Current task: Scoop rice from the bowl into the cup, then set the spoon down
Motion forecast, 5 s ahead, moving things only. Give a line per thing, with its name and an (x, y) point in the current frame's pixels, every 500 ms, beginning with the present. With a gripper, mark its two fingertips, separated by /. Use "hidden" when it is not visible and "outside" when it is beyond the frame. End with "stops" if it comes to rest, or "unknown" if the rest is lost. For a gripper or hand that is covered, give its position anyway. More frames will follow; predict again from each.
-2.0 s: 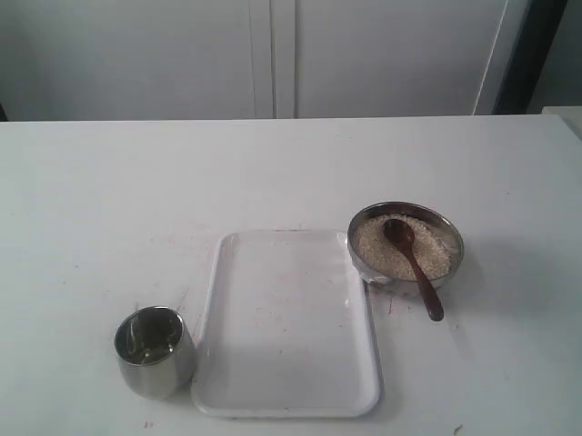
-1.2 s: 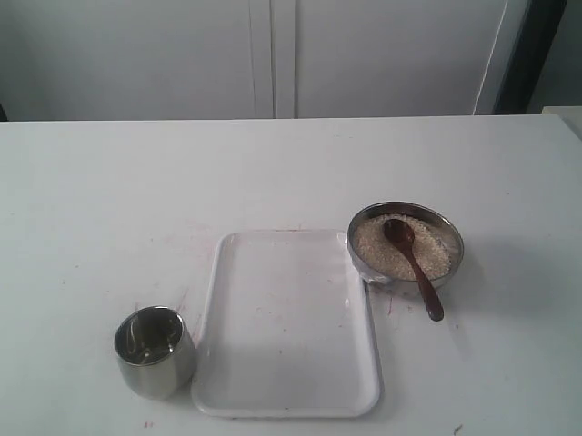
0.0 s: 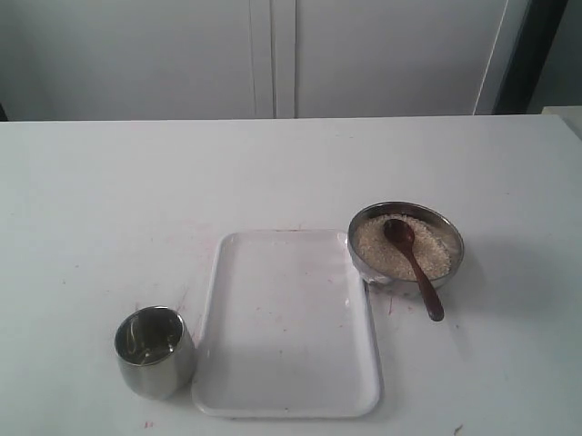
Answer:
dark brown wooden spoon: (413, 264) (413, 264) (413, 264) (413, 264) (413, 264) (413, 264) (413, 264) (415, 265) (420, 250) (462, 193) hidden
robot's right gripper: outside (447, 273)/(447, 273) (426, 287)/(460, 276) (404, 288)/(444, 280) (412, 302)/(453, 293) (412, 303)/(447, 295) (410, 313)/(444, 305) (414, 308)/(434, 303) (433, 293)/(449, 289) (510, 229)/(519, 213) (515, 230)/(516, 214)

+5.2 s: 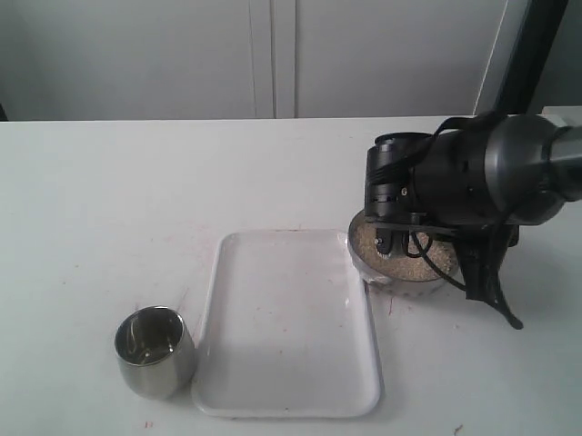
dark brown wooden spoon: hidden (473, 231) (469, 241) (446, 255) (450, 259) (459, 252) (457, 265) (392, 266) (287, 283) (227, 334) (227, 336)
robot's right gripper: (510, 230)/(510, 214) (520, 226)/(519, 211) (525, 251)/(527, 235) (479, 292)/(485, 279) (491, 296)/(501, 284) (495, 313)/(506, 302) (502, 311)/(515, 300) (448, 326)/(458, 311) (327, 324)/(336, 304) (284, 370)/(290, 348) (269, 331)/(271, 310)

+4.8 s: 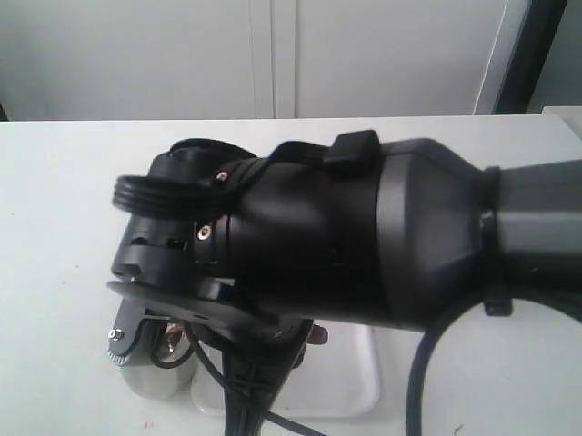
dark brown wooden spoon: (227, 336) hidden hidden (214, 294) (208, 281) (209, 279) hidden (305, 295) (289, 261) (283, 288) (291, 287)
robot's right gripper: (283, 347)/(287, 326) (274, 313)/(274, 293) (275, 288)/(271, 270) (263, 272)/(256, 254) (254, 248)/(245, 232) (261, 246)/(251, 231) (281, 248)/(286, 229) (322, 339)/(341, 332) (273, 316)/(292, 315) (265, 340)/(281, 340) (285, 339)/(301, 339)

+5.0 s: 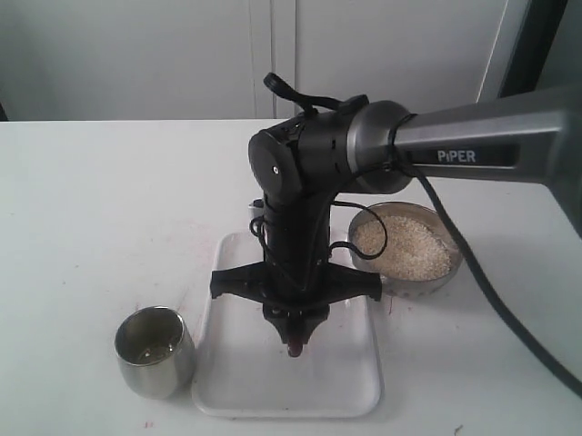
dark brown wooden spoon: (291, 287) (293, 301) (294, 312) stops
robot's right gripper: (285, 339)/(301, 339) (279, 343)/(308, 343) (286, 325)/(308, 322) (389, 262)/(390, 262) outside outside outside outside outside stops

